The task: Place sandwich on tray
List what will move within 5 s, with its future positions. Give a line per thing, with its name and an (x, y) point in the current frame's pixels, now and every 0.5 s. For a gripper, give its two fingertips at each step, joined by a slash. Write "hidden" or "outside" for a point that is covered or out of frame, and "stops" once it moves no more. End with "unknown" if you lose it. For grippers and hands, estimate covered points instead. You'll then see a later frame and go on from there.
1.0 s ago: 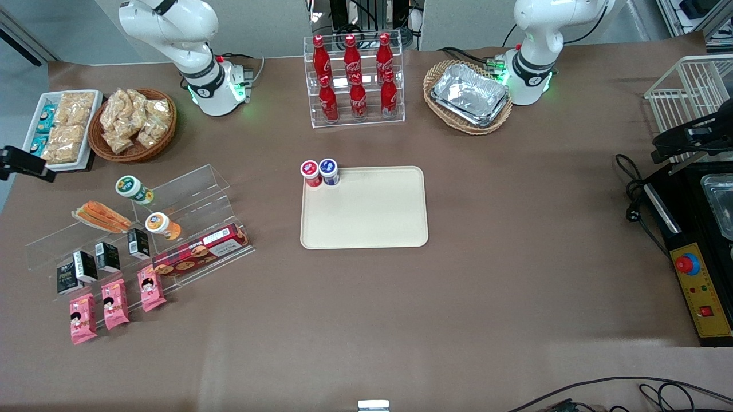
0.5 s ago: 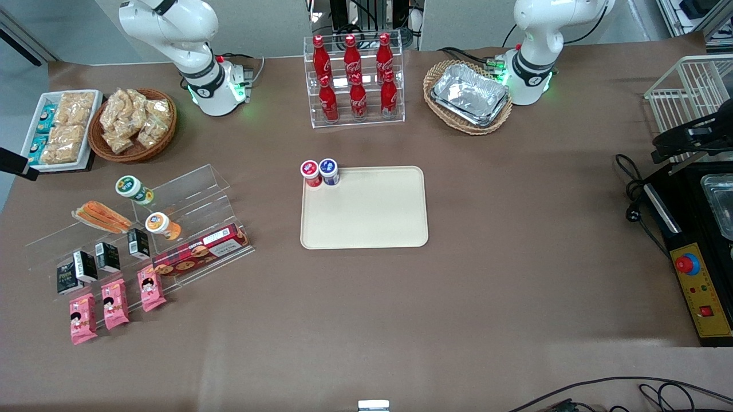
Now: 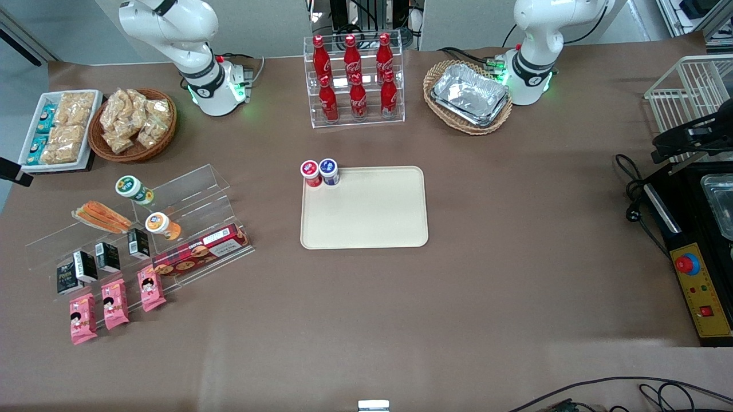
gripper: outside/(29, 182) outside/(33, 184) (9, 187)/(47, 189) (27, 195)/(65, 183) (40, 205)/(73, 184) (55, 212)/(85, 188) (59, 218)/(89, 193) (65, 223)/(94, 198) (70, 224)/(94, 203) (80, 224)/(97, 208) (76, 225)/(88, 214)

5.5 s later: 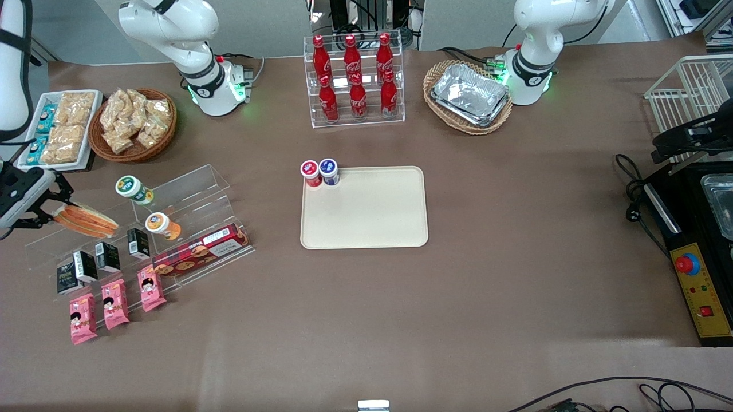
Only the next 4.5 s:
wrapped sandwich: (85, 221) (157, 218) (241, 217) (307, 217) (334, 220) (346, 225) stops
gripper: (65, 222)/(77, 209) (134, 225)/(144, 209) (241, 216)/(247, 200) (304, 225)/(307, 210) (343, 222)/(344, 209) (350, 230)/(351, 216) (353, 234)/(354, 219) (349, 244)/(355, 214) (256, 247)/(279, 214) (119, 256)/(157, 227)

